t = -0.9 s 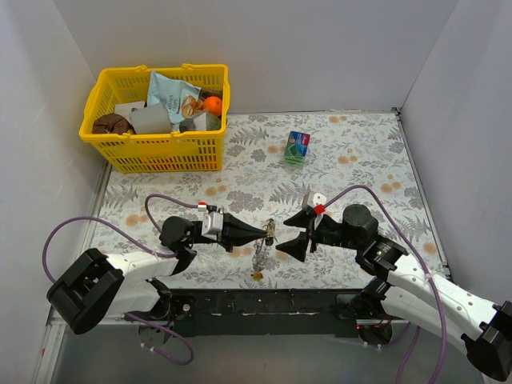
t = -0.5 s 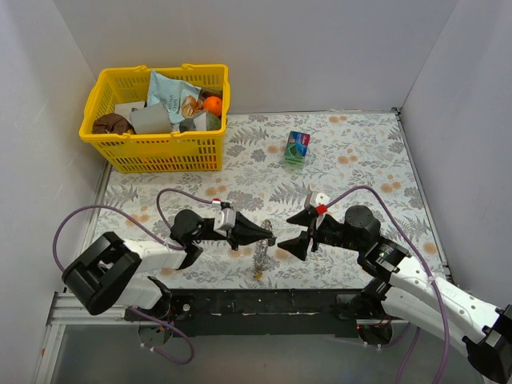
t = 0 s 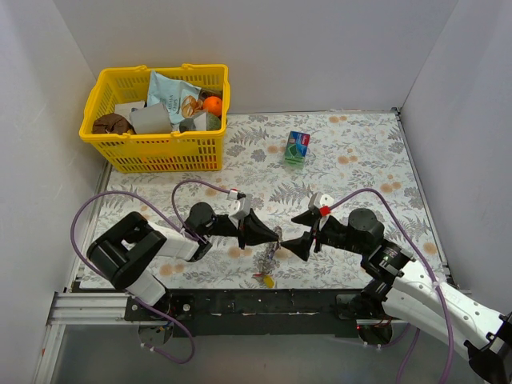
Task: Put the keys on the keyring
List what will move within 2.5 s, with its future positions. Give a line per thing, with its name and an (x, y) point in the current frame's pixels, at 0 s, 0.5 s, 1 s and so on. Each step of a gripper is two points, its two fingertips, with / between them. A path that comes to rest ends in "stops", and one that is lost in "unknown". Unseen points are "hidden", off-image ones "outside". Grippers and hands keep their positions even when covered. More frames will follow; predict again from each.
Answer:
robot's left gripper: (279, 236)/(279, 238) (282, 238)/(282, 243) (284, 225)/(286, 247) (278, 200)/(287, 226) (233, 201)/(259, 208) (219, 220)/(245, 219)
robot's right gripper: (280, 242)/(290, 220) (281, 243)/(291, 221) (282, 242)/(292, 220) (282, 240)/(294, 218) (294, 220)/(315, 208) (308, 216)/(332, 211)

